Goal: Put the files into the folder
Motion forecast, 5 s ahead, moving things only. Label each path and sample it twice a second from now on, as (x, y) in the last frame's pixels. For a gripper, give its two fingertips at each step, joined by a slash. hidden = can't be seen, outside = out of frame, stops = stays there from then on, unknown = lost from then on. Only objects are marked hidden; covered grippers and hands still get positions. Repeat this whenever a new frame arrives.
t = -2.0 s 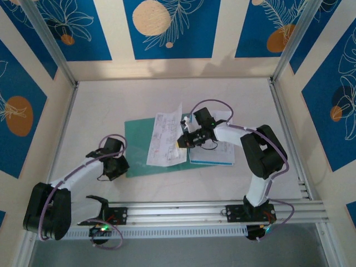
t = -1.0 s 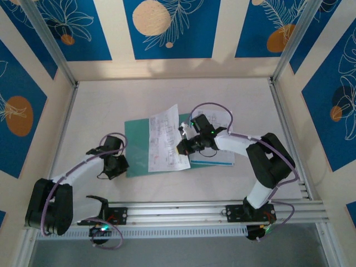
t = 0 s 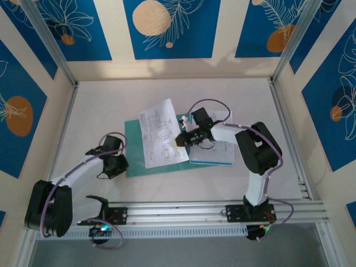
white printed paper sheet: (162, 135) (159, 140) (154, 141) (151, 142) (149, 142) (148, 142) (148, 145) (147, 146) stops
robot's right gripper: (175, 144)/(175, 144) (171, 148)/(171, 148) (166, 149)/(166, 149) (162, 152)/(163, 152) (161, 151)/(161, 151) (161, 151)/(161, 151) (162, 154)/(162, 154) (160, 155)/(161, 155) (159, 153)/(159, 153) (158, 155)/(158, 155) (156, 155)/(157, 155)

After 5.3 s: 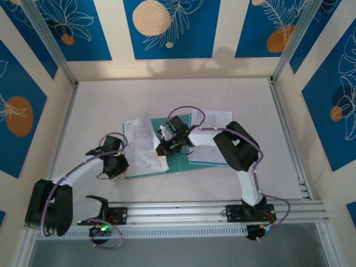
robot's left gripper: (123, 169)/(123, 169) (122, 167)/(122, 167) (143, 162)/(143, 162) (163, 165)/(163, 165) (164, 170)/(164, 170) stops
robot's right gripper: (157, 155)/(157, 155) (156, 149)/(167, 148) (183, 150)/(186, 151) (184, 151)/(187, 152) (180, 148)/(183, 150) stops

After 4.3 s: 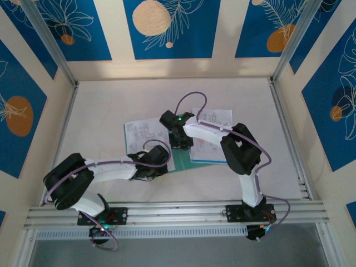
robot's right gripper: (180, 146)/(182, 146) (180, 147)/(182, 147) (180, 147)/(183, 147) (181, 148)/(183, 147) (181, 148)/(184, 148) (182, 148)/(184, 148) (182, 148)/(184, 147) (182, 148)/(185, 147) (183, 148)/(185, 147) (185, 142)/(188, 141) (182, 140)/(186, 139)

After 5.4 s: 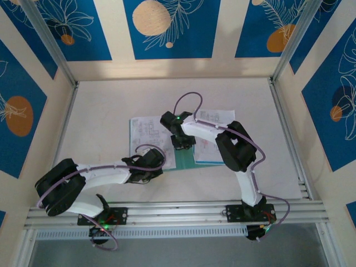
white printed paper sheet: (152, 143) (152, 143) (152, 143) (152, 142) (152, 142) (152, 142) (152, 142) (152, 142) (153, 142) (155, 140) (157, 138)

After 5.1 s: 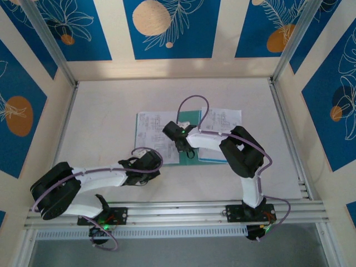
white printed paper sheet: (157, 137) (157, 137) (157, 137) (157, 137) (160, 136) (162, 137) (160, 141) (159, 144) (158, 145) stops
green folder with metal clip: (186, 137) (186, 137) (186, 137) (186, 137) (188, 138) (190, 141) (188, 144) (187, 146) (186, 147) stops
printed paper stack with blue backing: (221, 136) (221, 136) (221, 136) (221, 136) (224, 139) (226, 145) (224, 147) (223, 148) stops
robot's left gripper: (155, 172)/(155, 172) (157, 158)/(158, 158) (160, 159)/(160, 159) (159, 159)/(159, 159) (160, 158)/(160, 158) (160, 158)/(160, 158) (158, 162)/(158, 162) (158, 168)/(158, 168) stops
robot's right gripper: (189, 144)/(191, 143) (189, 144)/(190, 143) (189, 144)/(190, 143) (189, 144)/(191, 143) (191, 143)/(193, 143) (194, 139)/(200, 138) (189, 136)/(200, 140) (181, 139)/(189, 149) (181, 142)/(187, 152) (179, 127)/(184, 137) (182, 118)/(186, 127)

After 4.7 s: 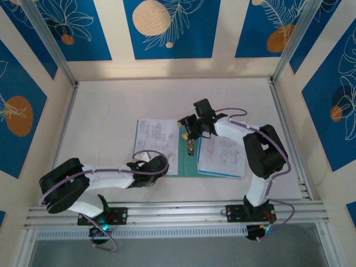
printed paper stack with blue backing: (222, 149) (221, 149) (220, 150) (220, 150) (220, 150) (220, 150) (219, 150) (215, 149) stops
robot's left gripper: (158, 170)/(158, 170) (158, 170)/(158, 170) (160, 166)/(165, 164) (163, 169)/(166, 169) (163, 172)/(166, 172) (163, 173)/(166, 172) (163, 173)/(165, 172) (164, 173)/(165, 172) (164, 173)/(165, 172) (164, 172)/(166, 172) (165, 171)/(168, 170)
robot's right gripper: (179, 125)/(183, 134) (183, 117)/(187, 126) (198, 127)/(202, 131) (198, 168)/(203, 168) (195, 168)/(200, 168) (195, 169)/(198, 169) (196, 171)/(196, 170) (190, 171)/(191, 171) (189, 172)/(190, 172) (187, 173)/(195, 170) (215, 140)/(223, 143)

